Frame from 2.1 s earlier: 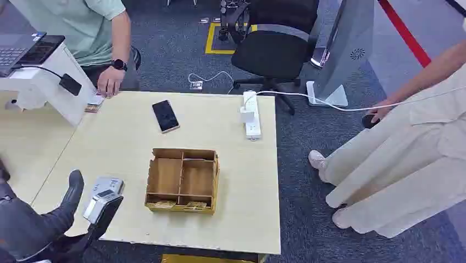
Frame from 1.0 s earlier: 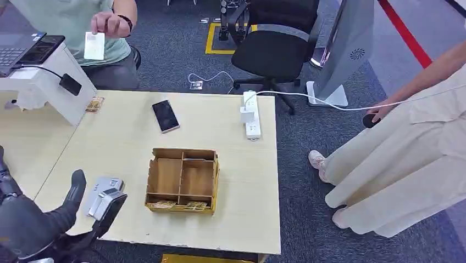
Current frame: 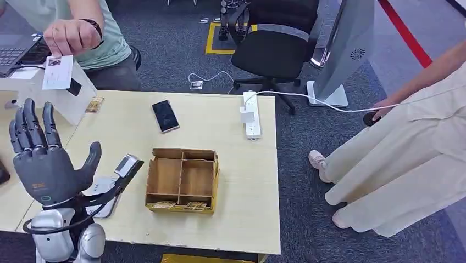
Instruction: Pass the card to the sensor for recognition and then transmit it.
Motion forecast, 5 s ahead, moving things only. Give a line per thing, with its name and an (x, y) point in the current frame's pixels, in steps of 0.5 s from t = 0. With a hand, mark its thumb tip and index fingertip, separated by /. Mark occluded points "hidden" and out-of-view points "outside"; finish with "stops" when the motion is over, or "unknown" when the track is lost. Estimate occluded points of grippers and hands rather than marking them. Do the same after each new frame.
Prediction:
white ID card: (58, 72) (61, 101) (76, 117) (82, 119) (80, 121) (75, 123) hidden (81, 121) (87, 124) (70, 139) (60, 152)
grey robot hand: (95, 143)/(48, 103) (85, 134)/(42, 93) (87, 133)/(57, 88) (87, 136)/(62, 90) (82, 134)/(61, 98) (74, 126)/(67, 113) (78, 123)/(74, 116) (84, 123)/(79, 116) (76, 130)/(71, 125) (61, 144)/(54, 139) (53, 156)/(45, 151)
human hand with wristwatch: (53, 52)/(58, 57) (55, 79)/(60, 86) (66, 95)/(72, 102) (74, 98)/(80, 106) (73, 102)/(79, 110) (69, 107)/(76, 115) (110, 92)/(114, 97) (103, 67)/(108, 72) (98, 75)/(102, 80) stops

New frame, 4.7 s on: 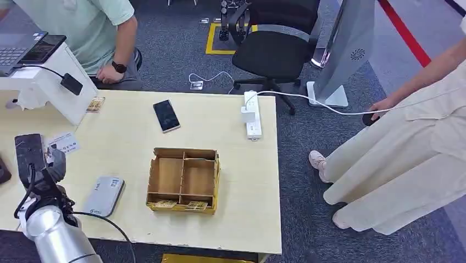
white ID card: (63, 145) (58, 156) (65, 166) (73, 185) (77, 196) (79, 204) (92, 202) (113, 193) (119, 182) (106, 153) (93, 124)
grey card reader: (104, 197) (104, 197) (104, 197) (104, 197) (104, 197) (104, 197) (107, 194) (112, 189) (114, 185) stops
grey robot hand: (55, 150)/(47, 145) (51, 161)/(44, 155) (62, 171)/(54, 166) (67, 188)/(60, 182) (70, 198)/(63, 192) (71, 207)/(64, 201) (84, 204)/(78, 199) (105, 195)/(99, 189) (112, 184)/(106, 178) (100, 157)/(94, 149) (88, 129)/(81, 120)
human hand with wristwatch: (98, 76)/(102, 81) (98, 76)/(102, 81) (98, 76)/(102, 81) (98, 76)/(102, 81) (98, 76)/(102, 81) (98, 76)/(102, 81) (98, 76)/(102, 81) (98, 76)/(102, 81) (98, 74)/(103, 80) (103, 68)/(110, 73) (107, 61)/(116, 65)

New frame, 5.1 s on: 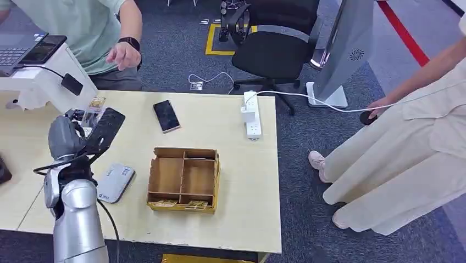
white ID card: (90, 118) (88, 89) (84, 78) (81, 78) (80, 75) (97, 84) (97, 88) (98, 97) (97, 102) stops
grey robot hand: (85, 124)/(79, 114) (84, 93)/(77, 85) (82, 81)/(74, 74) (78, 81)/(71, 74) (82, 83)/(70, 69) (100, 89)/(40, 52) (90, 84)/(22, 55) (71, 93)/(4, 81) (61, 109)/(0, 105) (57, 137)/(0, 124) (58, 171)/(6, 135)
human hand with wristwatch: (108, 60)/(117, 64) (92, 61)/(112, 71) (84, 62)/(104, 74) (83, 65)/(94, 73) (82, 65)/(87, 70) (103, 78)/(109, 81) (101, 79)/(106, 84) (104, 87)/(107, 92) (105, 91)/(112, 94) (108, 95)/(113, 99) (109, 97)/(113, 102)
bare human hand on the right: outside (461, 96)/(447, 129) (461, 98)/(444, 128) (461, 102)/(439, 126) (465, 111)/(450, 131) (465, 116)/(458, 122) outside outside outside outside outside

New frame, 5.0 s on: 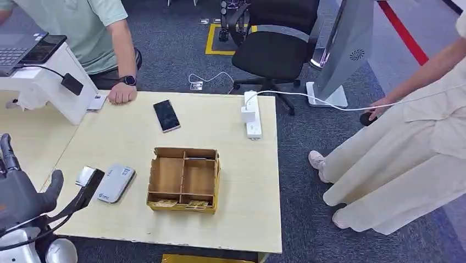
gold card: (165, 204) (165, 204) (165, 204) (165, 204) (165, 204) (165, 204) (165, 204) hidden hidden hidden (161, 188)
grey robot hand: (58, 171)/(6, 135) (69, 195)/(40, 155) (71, 209)/(51, 168) (89, 212)/(76, 171) (120, 212)/(115, 172) (143, 215)/(144, 177) (163, 219)/(168, 182) (176, 217)/(184, 180) (180, 210)/(188, 173) (169, 198)/(174, 162) (152, 192)/(157, 155)

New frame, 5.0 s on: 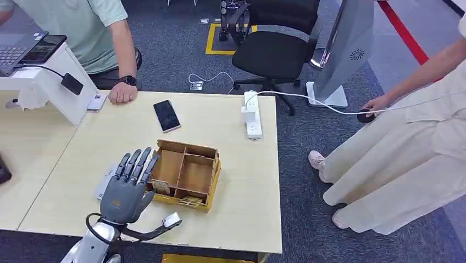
grey robot hand: (152, 192)/(157, 155) (145, 203)/(151, 167) (146, 211)/(153, 174) (148, 219)/(155, 182) (160, 220)/(169, 184) (176, 220)/(186, 184) (187, 218)/(197, 184) (192, 214)/(202, 180) (196, 212)/(208, 178) (203, 214)/(216, 179) (206, 212)/(219, 178)
bare human hand on the right: outside outside outside outside outside outside (465, 145)/(462, 151) (465, 140)/(459, 146) (464, 133)/(452, 140) (461, 129)/(442, 136) (453, 126)/(430, 132)

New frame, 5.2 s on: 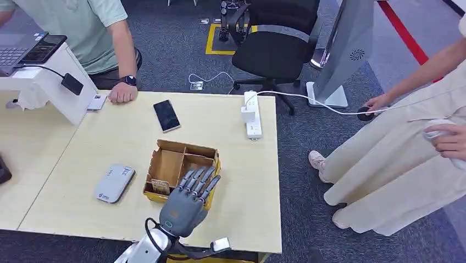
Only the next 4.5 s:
cardboard organizer box: (183, 176) (183, 176) (183, 176) (180, 183) (179, 185) (176, 184) (175, 183) (175, 183) (178, 181) (180, 179)
grey robot hand: (206, 210)/(219, 177) (205, 206)/(218, 173) (199, 201)/(204, 185) (191, 207)/(196, 197) (185, 209)/(190, 201) (177, 197)/(181, 188) (174, 188)/(179, 174) (175, 183)/(183, 161) (166, 182)/(173, 154) (157, 181)/(163, 148)
human hand with wristwatch: (109, 97)/(113, 102) (109, 97)/(113, 102) (109, 97)/(113, 102) (109, 97)/(113, 102) (109, 97)/(113, 102) (109, 97)/(113, 102) (109, 98)/(113, 102) (108, 98)/(114, 102) (126, 116)/(133, 120) (144, 133)/(153, 137)
bare human hand on the right: (449, 125)/(425, 130) (454, 134)/(430, 141) (465, 155)/(451, 164) (465, 161)/(459, 169) outside outside outside outside outside outside

